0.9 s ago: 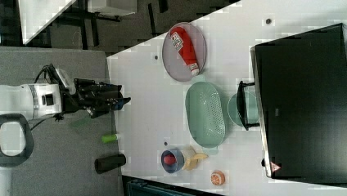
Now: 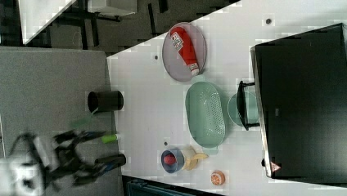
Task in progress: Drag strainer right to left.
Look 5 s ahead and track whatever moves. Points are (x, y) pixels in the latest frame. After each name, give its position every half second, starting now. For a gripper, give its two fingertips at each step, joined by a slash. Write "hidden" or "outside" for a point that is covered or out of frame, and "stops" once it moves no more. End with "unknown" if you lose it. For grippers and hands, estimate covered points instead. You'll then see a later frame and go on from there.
green oval strainer: (205, 115) (205, 115) (205, 115) (205, 116) (202, 117) (193, 119) (183, 121) (173, 122) (162, 122) (153, 122) (148, 122)
black robot gripper: (106, 133)/(114, 165) (170, 128)/(175, 153) (194, 121)/(197, 143) (201, 112)/(204, 134) (203, 107)/(205, 128) (193, 108)/(194, 129) (183, 110)/(184, 129) (173, 111)/(174, 130) (163, 113)/(164, 131) (154, 113)/(155, 131) (148, 112)/(149, 130)

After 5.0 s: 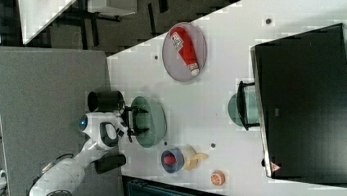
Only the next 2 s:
black robot gripper: (148, 112)/(149, 129) (145, 114)/(146, 132) (131, 106)/(136, 124) (107, 89)/(119, 110) (91, 77)/(107, 100)

